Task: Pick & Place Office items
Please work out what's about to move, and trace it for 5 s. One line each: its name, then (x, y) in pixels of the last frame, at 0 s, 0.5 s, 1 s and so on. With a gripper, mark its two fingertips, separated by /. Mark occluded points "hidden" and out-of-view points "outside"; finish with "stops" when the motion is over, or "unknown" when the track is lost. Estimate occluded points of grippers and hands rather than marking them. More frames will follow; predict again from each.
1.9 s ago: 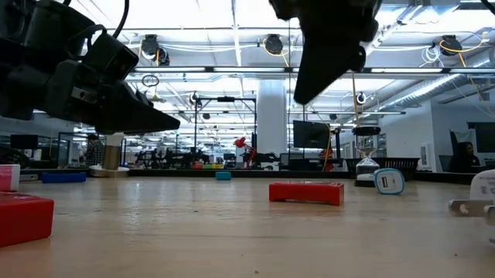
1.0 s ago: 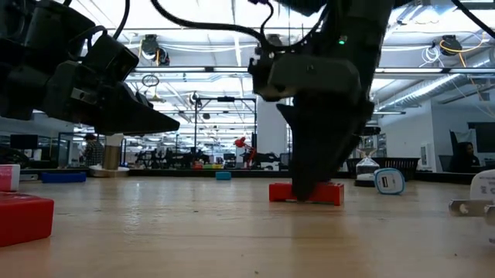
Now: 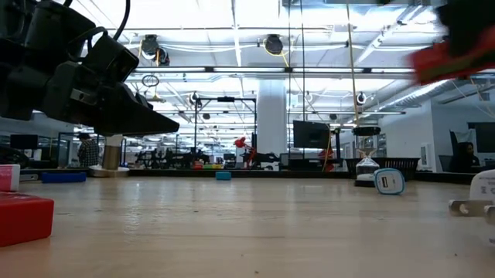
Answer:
robot's right gripper: (467, 54)/(471, 74) outside outside outside outside outside outside outside outside outside (409, 104)/(410, 104)

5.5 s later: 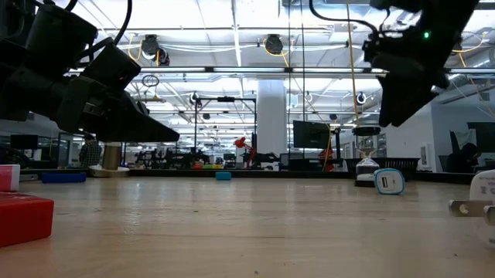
hourglass with black caps: (367, 157) (366, 157) (342, 141) (290, 132) (193, 149) (152, 148) (158, 148) stops
robot's left gripper: (179, 137)/(177, 137) (179, 137)/(177, 137) (176, 139)/(175, 139) (154, 120)/(153, 120) (154, 122)/(153, 122) (154, 122)/(153, 121) (154, 120)/(153, 119) (158, 90)/(158, 90) (170, 81)/(166, 73) (174, 100)/(159, 80) (177, 132)/(162, 129)
robot's right gripper: (383, 126)/(394, 125) (351, 144)/(362, 147) (345, 139)/(353, 142) (271, 102)/(278, 113) (169, 110)/(180, 121) (132, 119)/(146, 128) (132, 84)/(153, 98) (249, 73)/(249, 76) (286, 62)/(286, 62) (287, 64)/(287, 64) (287, 67)/(287, 67)

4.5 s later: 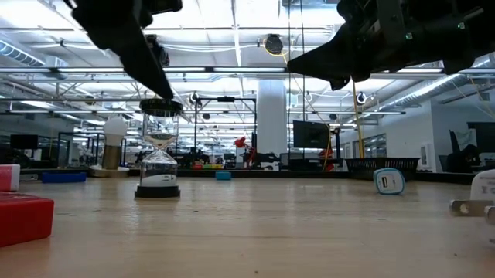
hourglass with black caps: (159, 148) (159, 148) (155, 139) hidden hidden hidden hidden hidden hidden hidden hidden
robot's left gripper: (174, 100)/(159, 80) (177, 132)/(162, 129) (177, 128)/(166, 125) (40, 44)/(3, 18) outside outside outside outside outside outside outside

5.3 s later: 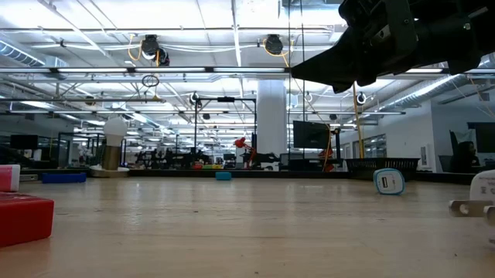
robot's left gripper: outside outside outside outside outside outside outside outside outside outside (25, 122)/(19, 118)

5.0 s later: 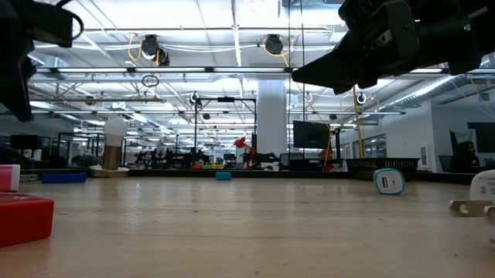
pink and white wall charger: (5, 178) (3, 177) (6, 174) (51, 158) (142, 127) (185, 110) (193, 105) (191, 104) (233, 114) (303, 134) (345, 171)
robot's left gripper: (25, 122)/(19, 118) (1, 172)/outside outside (90, 137)/(86, 135) (172, 108)/(167, 101) (192, 120)/(181, 112) (199, 112)/(187, 103) (198, 111)/(186, 100) (206, 117)/(180, 94) (193, 123)/(176, 112) (186, 116)/(177, 111)
robot's right gripper: (291, 74)/(291, 74) (291, 74)/(291, 74) (291, 74)/(291, 74) (291, 74)/(291, 74) (277, 78)/(277, 83) (227, 83)/(225, 82) (193, 108)/(184, 95) (187, 100)/(182, 94) (197, 91)/(192, 88) (301, 137)/(303, 134) (341, 174)/(349, 171)

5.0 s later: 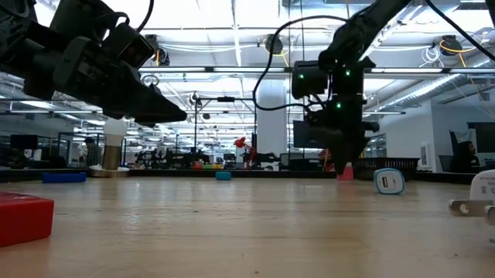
pink and white wall charger: (345, 171) (339, 175) (339, 175) (341, 175) (345, 154) (380, 145) (381, 158) hidden hidden hidden hidden
robot's right gripper: (341, 174)/(349, 171) (330, 159)/(340, 156) (332, 163)/(333, 160) (336, 177)/(337, 175) (340, 154)/(343, 154) (378, 148)/(385, 147) (374, 165)/(382, 164) (370, 165)/(379, 165) (369, 172)/(378, 171) (364, 166)/(377, 165) (383, 151)/(390, 149)

